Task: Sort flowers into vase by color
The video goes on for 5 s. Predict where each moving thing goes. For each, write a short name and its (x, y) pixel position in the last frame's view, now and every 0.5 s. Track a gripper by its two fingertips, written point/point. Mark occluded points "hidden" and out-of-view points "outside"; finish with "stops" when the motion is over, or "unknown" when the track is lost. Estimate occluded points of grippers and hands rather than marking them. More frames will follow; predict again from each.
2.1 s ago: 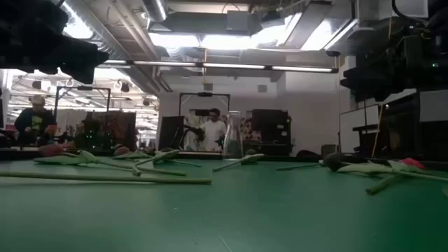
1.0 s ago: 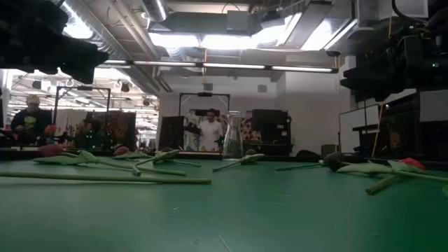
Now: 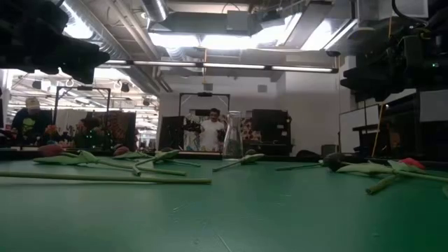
robot's left gripper: (108, 58)/(98, 51) (113, 59)/(105, 53) (111, 36)/(101, 27) (108, 15)/(97, 2) (115, 22)/(108, 9) (115, 20)/(109, 6) outside (152, 32)/(150, 17) (137, 83)/(136, 76) (138, 82)/(141, 73) (117, 106)/(116, 100)
robot's right gripper: (344, 80)/(341, 88) (344, 80)/(341, 88) (344, 78)/(342, 89) (344, 72)/(341, 84) (343, 71)/(341, 83) (343, 71)/(341, 84) (343, 72)/(341, 84) (343, 59)/(341, 71) (341, 70)/(340, 82) (316, 45)/(318, 55) (294, 69)/(296, 77)

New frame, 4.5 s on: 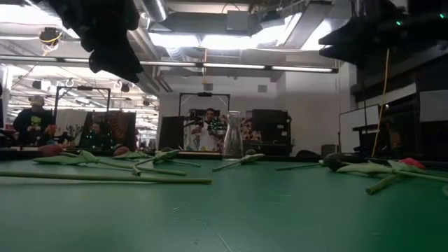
red tulip with green stem: (90, 160) (90, 160) (90, 160) (90, 160) (91, 156) (93, 148) (95, 140) (103, 121) (120, 85) (137, 49) (151, 34)
dark purple tulip: (158, 157) (158, 157) (158, 157) (158, 157) (159, 156) (162, 154) (165, 151) (171, 150) (180, 151) (188, 153) (193, 154)
robot's left gripper: (138, 82)/(141, 73) (117, 106)/(116, 100) (111, 119)/(106, 118) (98, 143)/(89, 143) (95, 154)/(85, 155) (88, 169)/(81, 170) (101, 162)/(100, 162) (131, 116)/(131, 116) (132, 75)/(132, 75) (153, 46)/(152, 46) (170, 24)/(169, 25)
robot's right gripper: (316, 45)/(318, 55) (294, 69)/(296, 77) (292, 68)/(294, 76) (292, 69)/(294, 77) (292, 69)/(294, 77) (293, 71)/(295, 78) (293, 71)/(295, 78) (292, 68)/(294, 76) (292, 68)/(294, 75) (289, 58)/(291, 67) (288, 58)/(290, 67)

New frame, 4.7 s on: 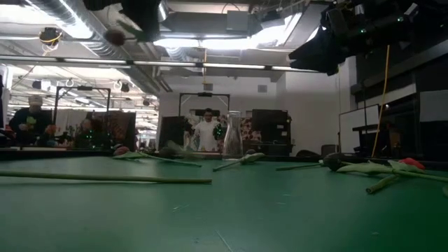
red tulip with green stem: (143, 35) (156, 33) (169, 32) (181, 30) (203, 45) (210, 50) (213, 54) (215, 56) (214, 58) (219, 60) (222, 63)
dark purple tulip: (192, 153) (194, 155) (196, 157) stops
robot's left gripper: (158, 41)/(157, 42) (176, 11)/(175, 12) (192, 13)/(191, 13) (199, 31)/(199, 32) (213, 49)/(213, 50) (218, 50)/(218, 51) (217, 56)/(216, 56) (215, 57)/(214, 58) (219, 64)/(218, 64) (224, 64)/(224, 65) (223, 69)/(222, 70)

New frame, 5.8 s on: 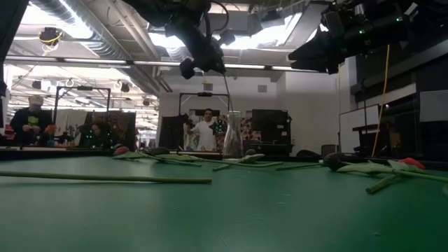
red tulip with green stem: (223, 68) (226, 77) (228, 84) (229, 91) (232, 102) stops
robot's left gripper: (226, 71)/(224, 72) (230, 69)/(222, 75) (232, 66)/(224, 74) (226, 70)/(222, 79) (204, 69)/(212, 74) (179, 95)/(192, 94) (167, 94)/(181, 93) (142, 116)/(157, 116) (143, 114)/(157, 116) (156, 116)/(170, 116) (141, 117)/(156, 117)
robot's right gripper: (288, 59)/(291, 68) (288, 58)/(292, 69) (288, 58)/(292, 69) (288, 58)/(292, 68) (289, 63)/(293, 74) (290, 61)/(292, 73) (291, 62)/(293, 75) (291, 62)/(293, 75) (290, 62)/(293, 75) (293, 68)/(295, 81) (294, 69)/(296, 82)

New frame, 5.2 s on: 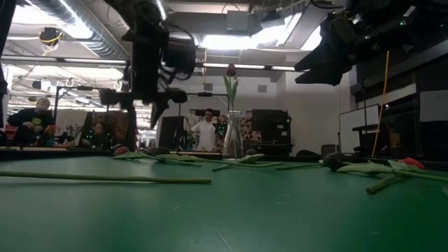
red tulip with green stem: (143, 155) (143, 155) (143, 155) (143, 155) (143, 155) (143, 155) (143, 155) (144, 157) (144, 154) (145, 142) (151, 106)
robot's left gripper: (136, 131)/(151, 130) (129, 141)/(144, 140) (137, 147)/(151, 145) (137, 147)/(151, 144) (137, 150)/(151, 148) (138, 155)/(153, 153) (137, 162)/(151, 159) (141, 161)/(148, 160) (145, 160)/(146, 160) (149, 150)/(150, 149) (160, 113)/(161, 113)

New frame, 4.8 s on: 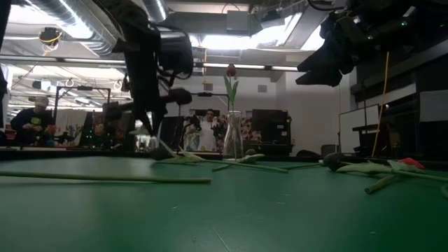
red tulip with green stem: (147, 132) (165, 73) (190, 38) (208, 30) (216, 37) (220, 40) (222, 42) (224, 43) (230, 46) (237, 50) (238, 55)
robot's left gripper: (154, 136)/(155, 135) (180, 76)/(180, 75) (197, 30)/(198, 30) (211, 29)/(211, 29) (215, 35)/(215, 35) (225, 42)/(225, 42) (226, 42)/(226, 42) (226, 42)/(226, 42) (235, 39)/(235, 39) (239, 47)/(240, 47) (243, 60)/(243, 60)

